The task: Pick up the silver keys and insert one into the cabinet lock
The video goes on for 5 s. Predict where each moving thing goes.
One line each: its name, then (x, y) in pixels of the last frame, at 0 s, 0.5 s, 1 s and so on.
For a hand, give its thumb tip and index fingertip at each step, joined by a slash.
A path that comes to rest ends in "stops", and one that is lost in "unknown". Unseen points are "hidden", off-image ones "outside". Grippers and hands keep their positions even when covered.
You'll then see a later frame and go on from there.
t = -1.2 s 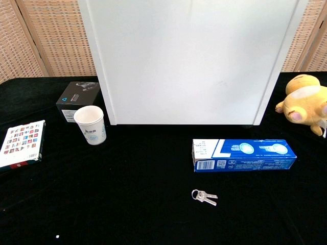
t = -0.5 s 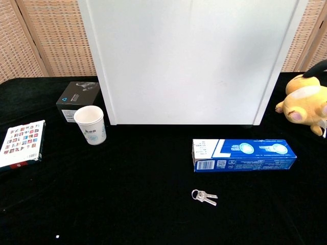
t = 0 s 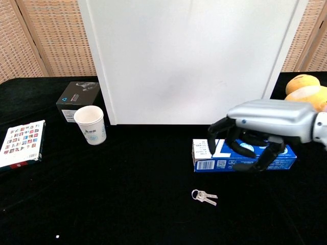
silver keys on a ring: (204, 197) (204, 197) (204, 197) (204, 197) (204, 197) (203, 197) (198, 190) (196, 160) (219, 99) (234, 33) (218, 2)
five-fingered robot hand: (235, 167)/(213, 152) (195, 194)/(182, 185) (193, 194)/(183, 186) (194, 197)/(186, 190) (194, 196)/(189, 191) (193, 195)/(190, 191) (190, 185)/(187, 182) (194, 149)/(191, 146) (218, 84)/(215, 80) (237, 20)/(233, 16) outside

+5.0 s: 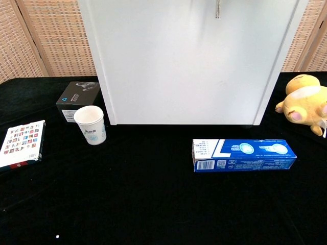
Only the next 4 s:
silver keys on a ring: (218, 2) (201, 7) (195, 3) (195, 3) (197, 2) (197, 1) (195, 5) (193, 11) (193, 11)

